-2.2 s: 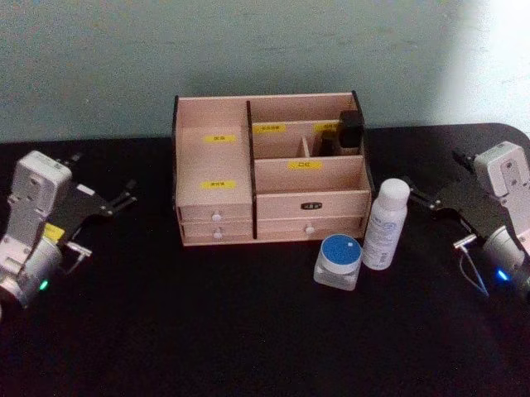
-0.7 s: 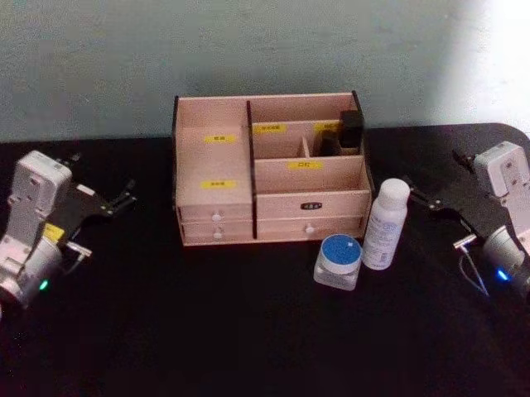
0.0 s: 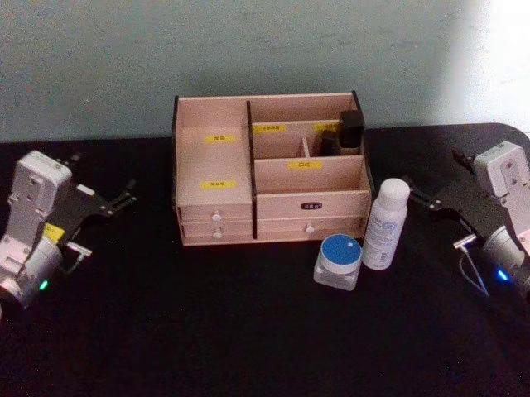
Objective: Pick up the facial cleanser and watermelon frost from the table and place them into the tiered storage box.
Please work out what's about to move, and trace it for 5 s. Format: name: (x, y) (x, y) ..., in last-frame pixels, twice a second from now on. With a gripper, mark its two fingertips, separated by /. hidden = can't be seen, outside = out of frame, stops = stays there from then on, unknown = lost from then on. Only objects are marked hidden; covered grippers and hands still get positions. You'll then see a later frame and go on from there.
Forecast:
robot's right gripper: (408, 178)/(456, 151) (408, 178)/(456, 151) (408, 178)/(456, 151) (408, 178)/(456, 151) (413, 183)/(462, 156) (423, 218)/(471, 190) (400, 242)/(444, 213) (378, 233)/(420, 207) (367, 223)/(408, 198) (368, 222)/(407, 198) (375, 217)/(400, 202)

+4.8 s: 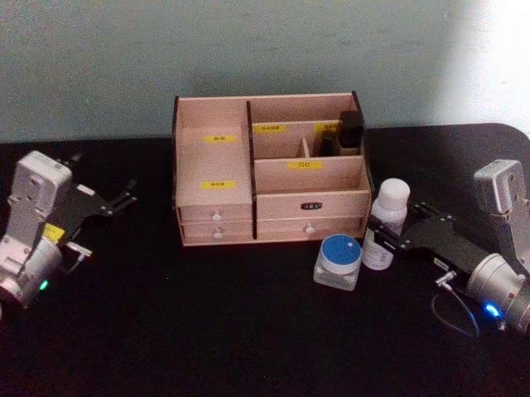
white plastic bottle: (385, 225) (387, 223) (396, 197) (373, 157) (343, 121) (316, 105) (298, 104) (294, 113) (290, 123) (287, 131) (287, 134)
robot's right gripper: (373, 218)/(401, 201) (376, 216)/(401, 201) (385, 189)/(411, 172) (366, 147)/(391, 129) (329, 109)/(353, 92) (300, 93)/(323, 77) (285, 92)/(307, 77) (279, 99)/(300, 84) (276, 116)/(297, 101) (276, 129)/(296, 114) (275, 132)/(296, 117)

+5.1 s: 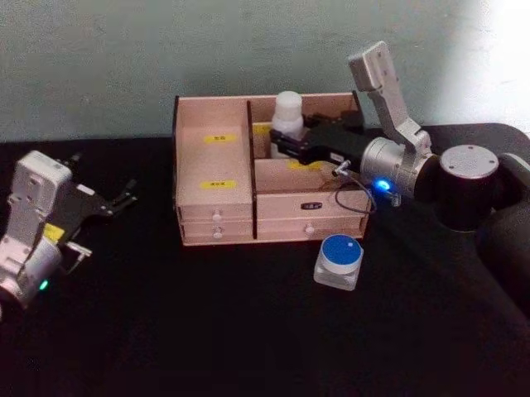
clear jar with blue lid: (338, 263) (338, 263) (338, 263) (338, 263) (338, 263) (338, 263) (338, 263) (338, 263) (338, 263) (336, 259) (331, 248)
robot's right gripper: (275, 132)/(296, 117) (271, 138)/(302, 114) (271, 129)/(306, 103) (287, 156)/(322, 126) (315, 224)/(349, 191) (332, 267)/(366, 232) (334, 273)/(367, 239) (328, 268)/(361, 235) (323, 265)/(356, 233) (323, 266)/(356, 234) (327, 261)/(351, 238)

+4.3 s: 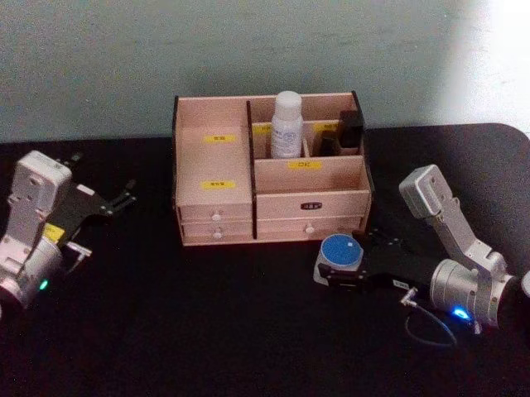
clear jar with blue lid: (338, 263) (333, 253) (328, 242) (324, 232) (287, 196) (250, 160) (224, 142) (214, 148) stops
robot's right gripper: (323, 266)/(356, 234) (326, 262)/(352, 237) (327, 260)/(350, 237) (313, 228)/(337, 202) (281, 183)/(304, 156) (233, 143)/(256, 118) (207, 136)/(230, 113) (203, 144)/(225, 123) (202, 146)/(224, 124) (199, 149)/(228, 121) (199, 150)/(229, 121)

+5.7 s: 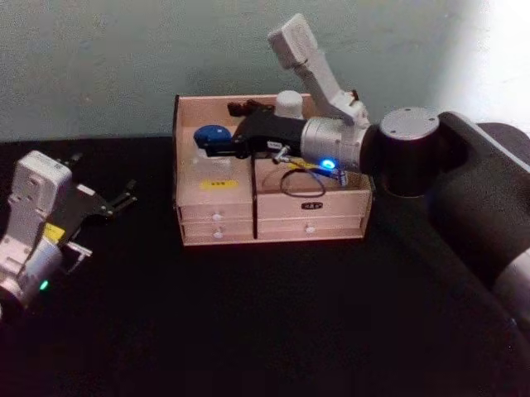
robot's right gripper: (199, 137)/(231, 106) (225, 101)/(260, 70) (288, 87)/(327, 59) (351, 100)/(394, 78) (390, 130)/(436, 112) (397, 164)/(443, 149) (397, 179)/(443, 165) stops

